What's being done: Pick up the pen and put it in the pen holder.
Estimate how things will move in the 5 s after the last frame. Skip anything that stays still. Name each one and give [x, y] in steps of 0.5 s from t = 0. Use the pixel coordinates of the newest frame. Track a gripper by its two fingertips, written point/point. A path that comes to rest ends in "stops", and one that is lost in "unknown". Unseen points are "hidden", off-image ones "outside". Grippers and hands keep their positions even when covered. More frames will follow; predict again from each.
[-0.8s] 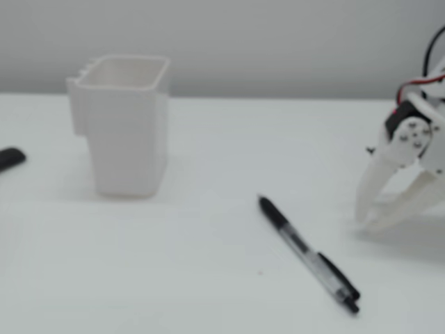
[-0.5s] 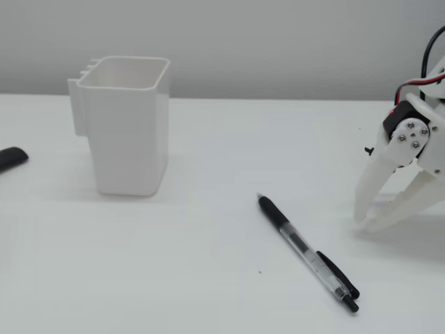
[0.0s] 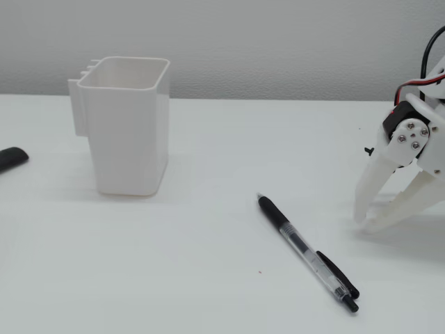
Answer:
black and clear pen: [308, 253] [308, 253] [308, 253] [308, 253] [306, 254] [309, 254] [268, 130] hidden hidden [86, 25] [88, 44]
white robot gripper: [359, 221]/[366, 230] [359, 221]/[366, 230] [327, 191]/[334, 201] [288, 201]/[339, 206] [258, 248]/[321, 242] [287, 254]/[317, 250] [254, 129]/[277, 135] outside outside [75, 15]/[75, 24] [82, 28]/[81, 42]

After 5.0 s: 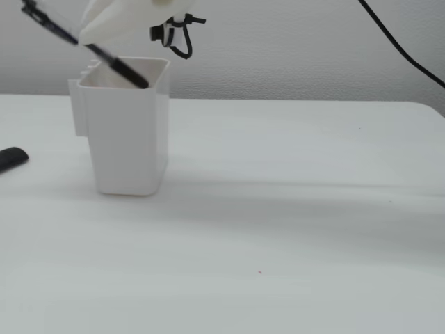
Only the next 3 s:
black and clear pen: [88, 44] [115, 95] [131, 126] stops
white robot gripper: [82, 28]/[81, 42] outside outside outside [319, 186]/[344, 210] [340, 207]/[349, 218] [341, 207]/[348, 218]

